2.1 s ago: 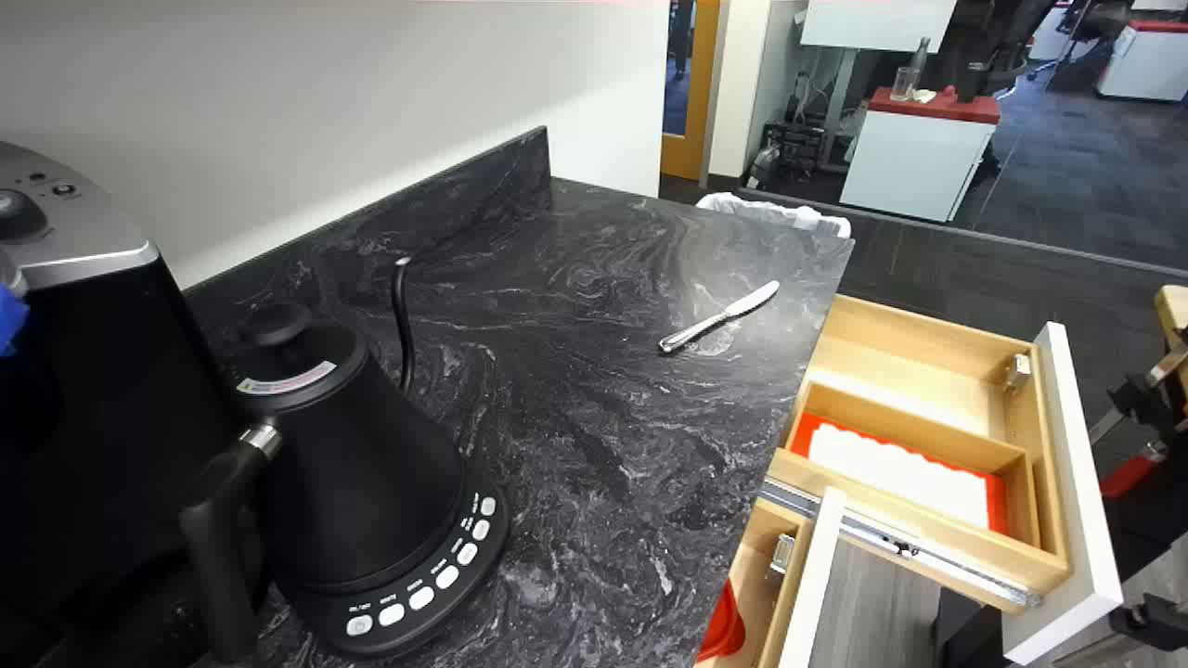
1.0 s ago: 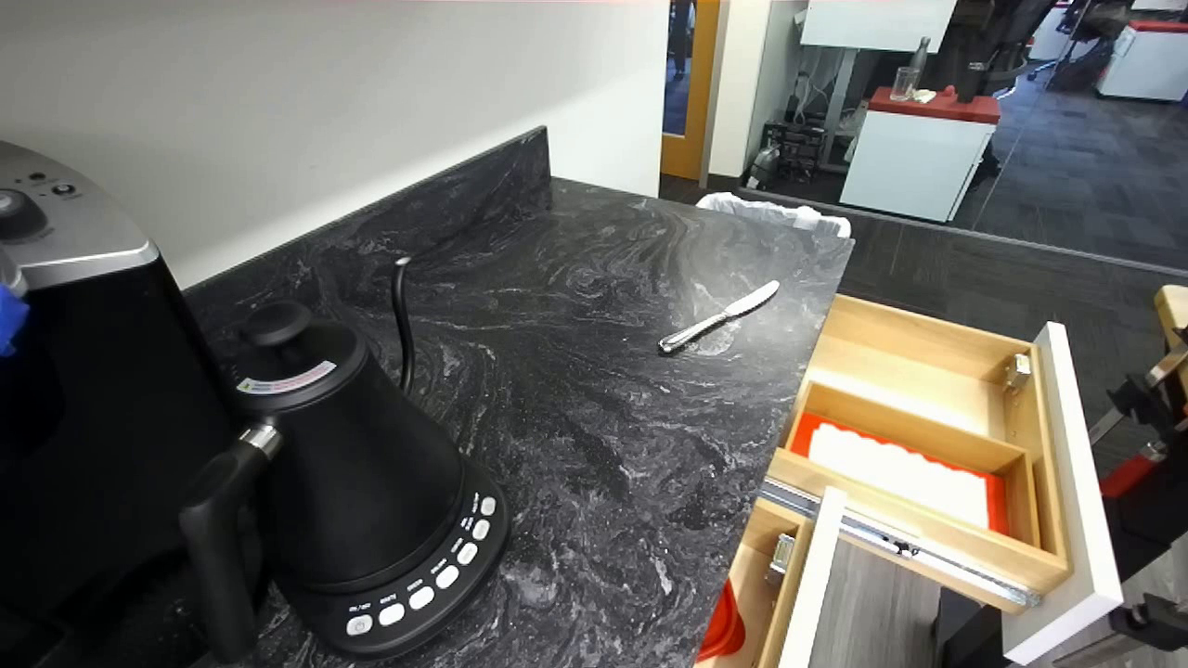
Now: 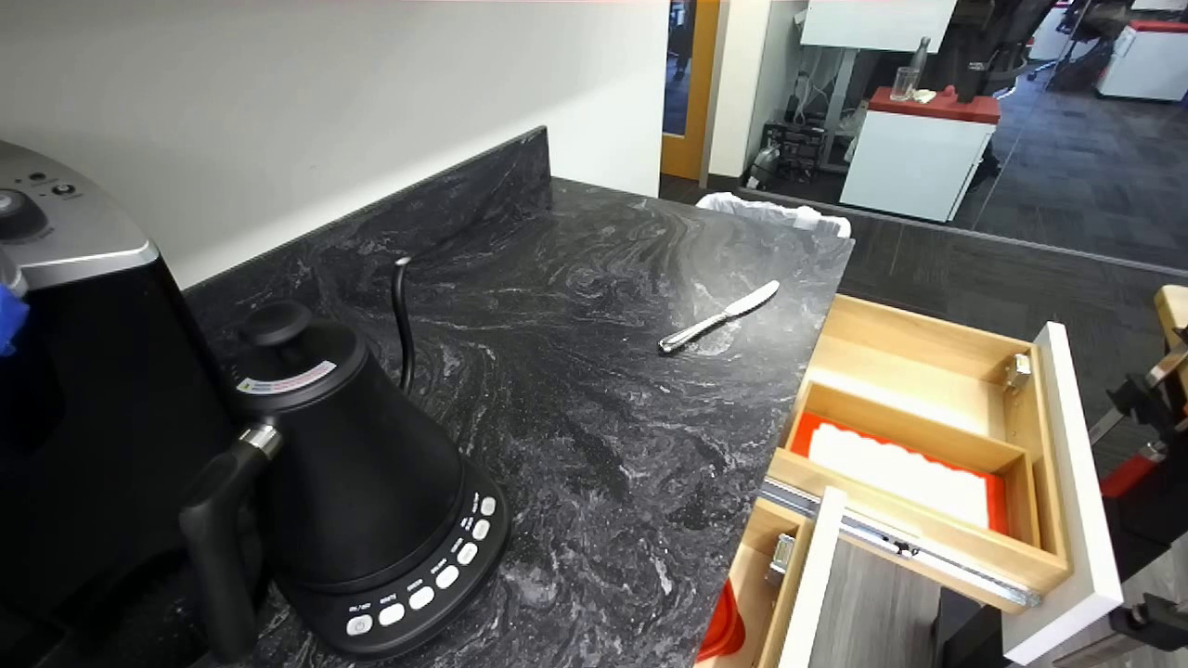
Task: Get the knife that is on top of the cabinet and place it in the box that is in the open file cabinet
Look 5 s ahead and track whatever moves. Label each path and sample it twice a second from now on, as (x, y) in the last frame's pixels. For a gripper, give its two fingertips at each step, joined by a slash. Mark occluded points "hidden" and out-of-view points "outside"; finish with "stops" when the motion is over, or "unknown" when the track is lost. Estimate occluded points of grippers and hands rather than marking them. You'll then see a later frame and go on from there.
gripper: outside outside outside outside outside outside outside/(1072, 21) (1065, 34)/(1027, 71) (1042, 55)/(1002, 94) (925, 158)/(880, 196) (873, 203)/(840, 241)

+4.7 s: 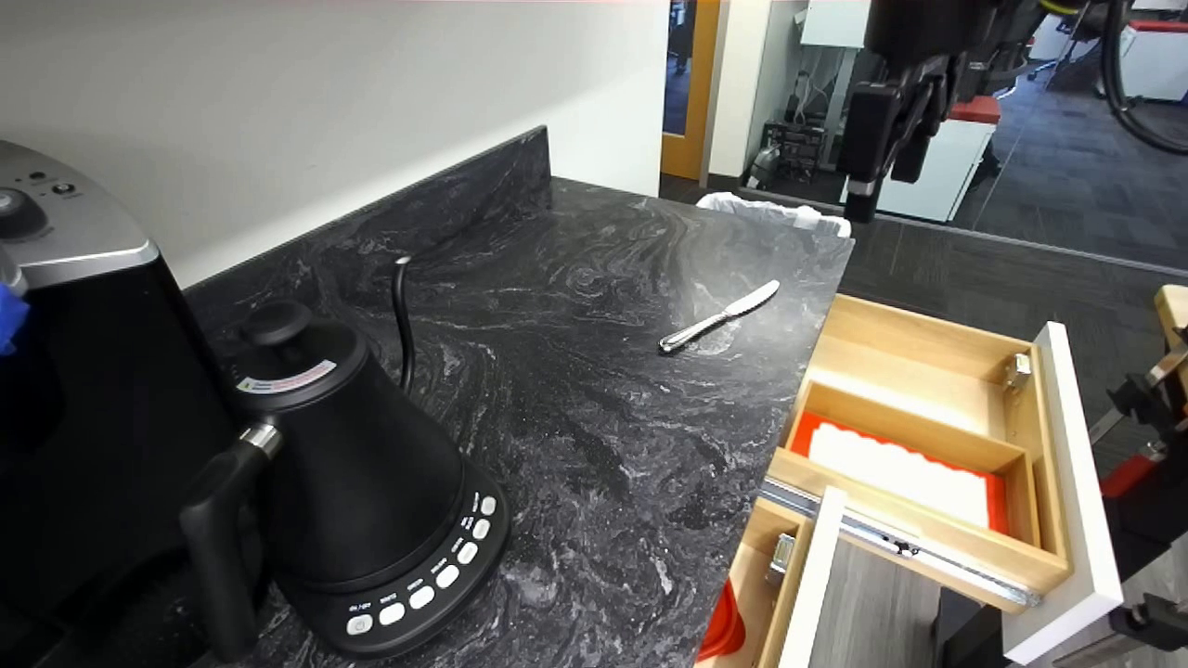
gripper: (899, 181)/(857, 219) (863, 210)/(833, 248) (808, 227)/(777, 263) (764, 216)/(733, 249) (753, 211)/(721, 244) (753, 211)/(721, 244) (747, 213)/(726, 247) (754, 210)/(770, 238) (761, 228)/(810, 247) (751, 261)/(817, 270) (726, 263)/(792, 272)

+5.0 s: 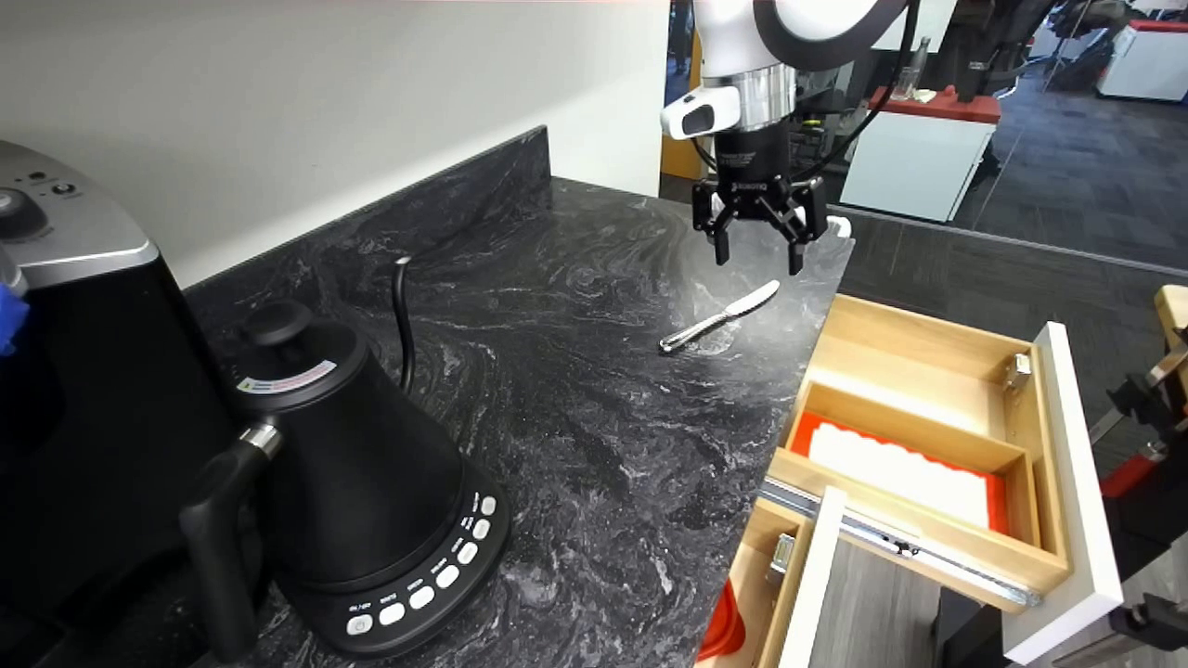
silver table knife: (720, 317) (720, 317) (720, 317) (720, 317) (720, 317) (720, 317) (720, 317) (722, 316) (717, 300) (715, 282) (725, 271)
gripper: (726, 263)/(792, 272) (716, 259)/(781, 270) (676, 258)/(734, 280) (676, 285)/(730, 310) (676, 300)/(731, 327) (675, 310)/(730, 340) (687, 326)/(719, 344) (695, 334)/(705, 340) (694, 332)/(704, 337) (686, 299)/(696, 304) (697, 287)/(706, 292)

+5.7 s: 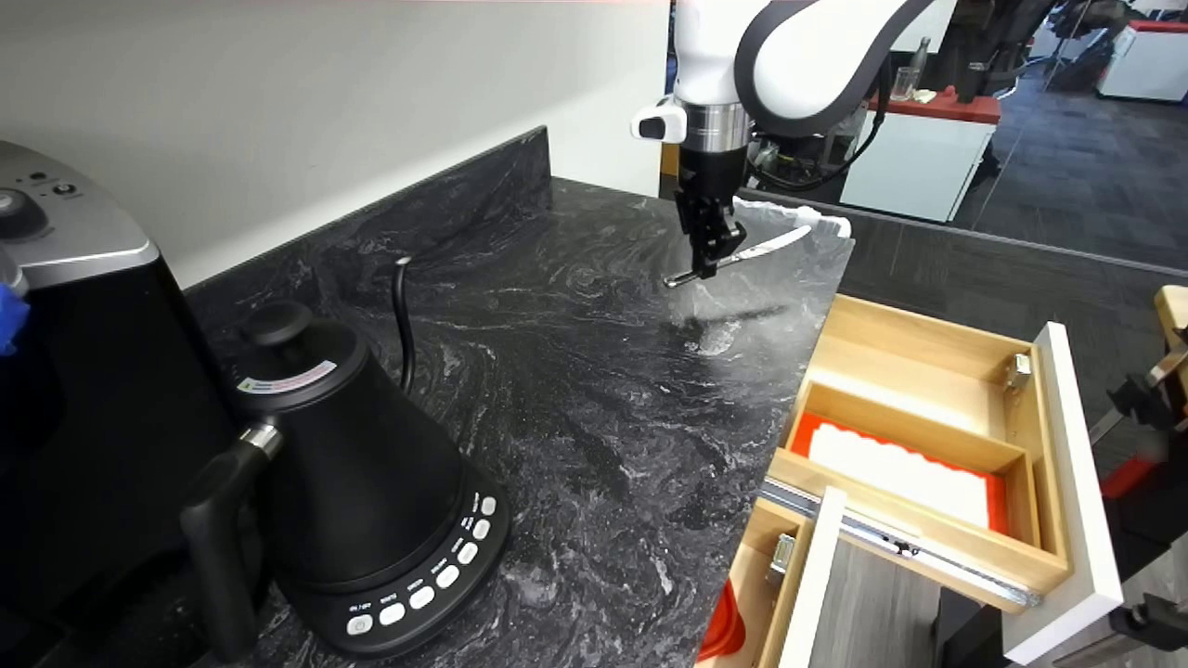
silver table knife: (739, 256) (733, 262) (733, 217) (728, 232) (747, 225) (829, 207) (889, 229) (934, 245) (995, 249) (1033, 291) (1030, 314)
gripper: (700, 269)/(706, 275) (694, 277)/(700, 283) (697, 223)/(701, 228) (686, 241)/(690, 246) (700, 226)/(702, 234) (777, 201)/(777, 209) (826, 225)/(825, 233) (861, 241)/(861, 250) (912, 241)/(911, 250) (952, 286)/(952, 296) (941, 317)/(942, 327)

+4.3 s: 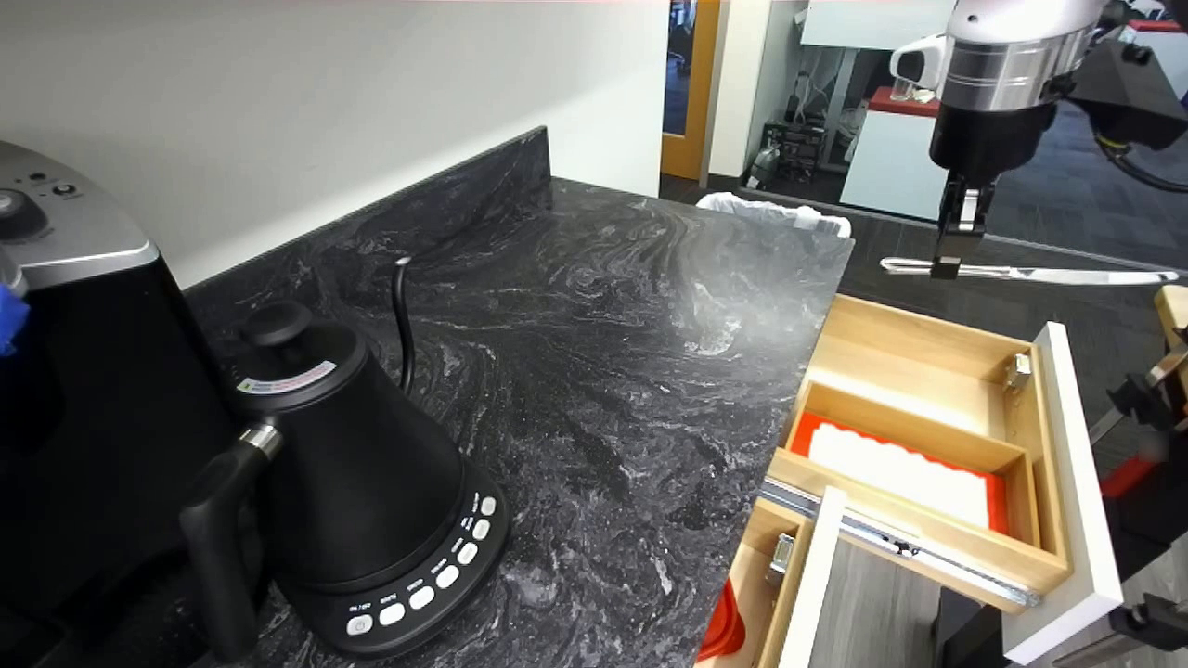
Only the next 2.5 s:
silver table knife: (1030, 275) (1037, 309) (1020, 318) (1002, 324) (991, 334) (937, 396)
gripper: (940, 265)/(939, 274) (951, 305)/(952, 314) (928, 323)/(929, 333) (921, 314)/(920, 324) (915, 320)/(914, 330) (896, 332)/(895, 343)

